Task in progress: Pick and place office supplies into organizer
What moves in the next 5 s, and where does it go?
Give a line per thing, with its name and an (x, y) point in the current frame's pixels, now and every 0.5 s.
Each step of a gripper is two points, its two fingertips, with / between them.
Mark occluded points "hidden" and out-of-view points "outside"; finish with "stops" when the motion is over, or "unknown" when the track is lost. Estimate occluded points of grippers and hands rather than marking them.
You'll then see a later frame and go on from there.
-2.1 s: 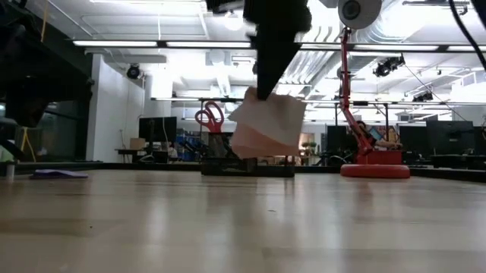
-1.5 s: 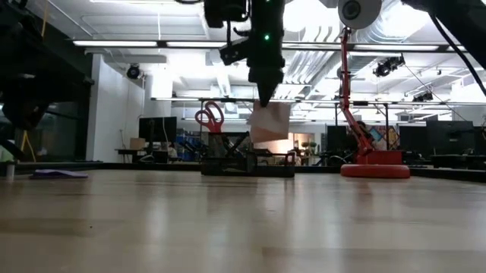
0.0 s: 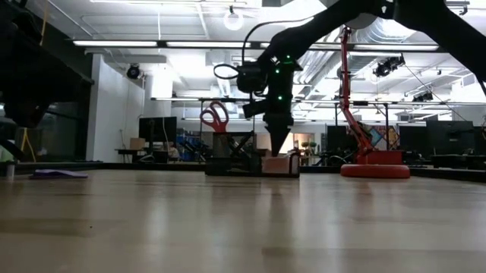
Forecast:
robot's left gripper: (89, 94)/(82, 80) (89, 94)/(82, 80) (98, 92)/(95, 81) (114, 72)/(110, 58) (114, 65)/(109, 50) (111, 100)/(113, 98) (77, 136)/(84, 141) (68, 154)/(78, 162) (64, 168)/(68, 182) (67, 168)/(69, 176) (76, 176)/(76, 176)
robot's right gripper: (273, 157)/(273, 157) (274, 154)/(273, 149) (254, 136)/(258, 136) (196, 35)/(193, 68) outside (304, 117)/(266, 138) (391, 115)/(301, 139) (448, 106)/(319, 141) (465, 104)/(324, 140) (448, 103)/(321, 140) (425, 129)/(321, 154)

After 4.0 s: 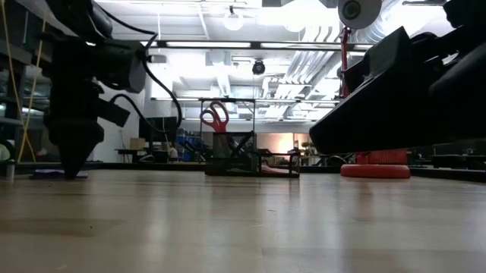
purple sticky notes: (58, 174) (63, 175) (68, 175) (71, 175) (71, 175) (71, 175) (71, 172) (70, 169) (109, 152) (175, 124) (241, 97)
robot's left gripper: (64, 168)/(68, 182) (67, 168)/(69, 176) (76, 176)/(76, 176) (109, 167)/(109, 167) (107, 159)/(108, 159) (83, 157)/(89, 162) (71, 167)/(76, 175) (72, 182)/(73, 183) (111, 155)/(111, 155) (183, 100)/(183, 99) (241, 85)/(241, 85)
robot's right gripper: (465, 104)/(324, 140) (448, 103)/(321, 140) (425, 129)/(321, 154) (416, 148)/(321, 162) (411, 166)/(323, 172) (409, 166)/(322, 172) (391, 163)/(316, 170) (390, 188)/(321, 185) (372, 187)/(317, 184) outside outside

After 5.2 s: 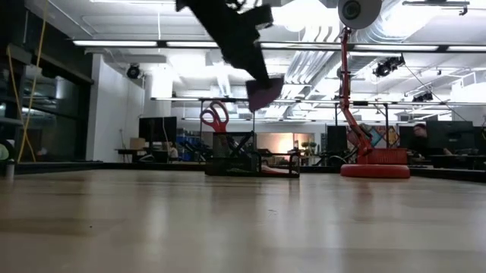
purple sticky notes: (264, 93) (271, 126) (270, 128) (269, 133) (274, 153) (275, 164) stops
robot's left gripper: (265, 84)/(265, 84) (273, 120)/(273, 120) (271, 122)/(271, 123) (269, 129)/(269, 129) (274, 125)/(274, 126) (272, 123)/(271, 127) (290, 83)/(289, 72) (296, 4)/outside outside (94, 47)/(53, 24) (100, 89)/(71, 77)
robot's right gripper: outside outside outside outside outside outside outside outside outside outside/(435, 39) (469, 36)/(413, 66)

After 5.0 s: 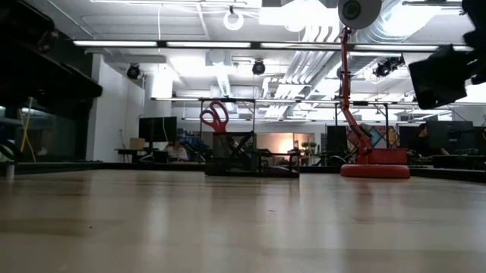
robot's left gripper: (100, 89)/(71, 77) (133, 93)/(111, 83) (160, 96)/(148, 86) (174, 105)/(167, 96) (170, 70)/(159, 59) (165, 77)/(153, 65) (155, 79)/(150, 70) (137, 83)/(136, 75) (129, 67)/(125, 58) stops
robot's right gripper: (469, 36)/(413, 66) (442, 49)/(404, 70) (432, 21)/(400, 44) (452, 11)/(415, 35) (443, 25)/(412, 46) (443, 25)/(412, 47) (443, 25)/(412, 46) (445, 24)/(413, 46) (450, 21)/(416, 44) stops

